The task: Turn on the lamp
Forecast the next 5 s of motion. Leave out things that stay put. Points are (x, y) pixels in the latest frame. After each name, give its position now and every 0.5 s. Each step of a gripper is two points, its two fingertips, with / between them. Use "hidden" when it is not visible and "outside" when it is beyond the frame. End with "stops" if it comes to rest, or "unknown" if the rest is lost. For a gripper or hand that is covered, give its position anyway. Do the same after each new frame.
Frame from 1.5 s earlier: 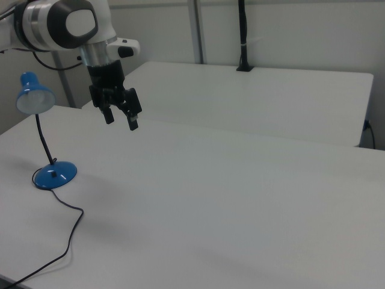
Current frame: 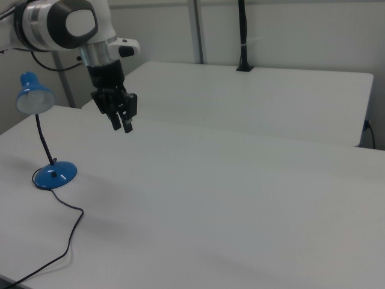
gripper: (130, 131)/(119, 129) (125, 131)/(125, 131) (125, 131)/(125, 131) (123, 138)/(123, 138) (106, 156)/(106, 156) (86, 173)/(85, 173) (61, 173)/(61, 173) (60, 174)/(59, 174) (55, 173)/(55, 173) stops

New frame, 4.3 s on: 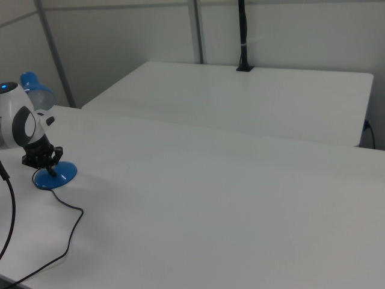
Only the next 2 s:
gripper: (53, 172)/(53, 172) (53, 172)/(53, 172) (55, 171)/(55, 171) (63, 168)/(63, 168) (97, 144)/(96, 144)

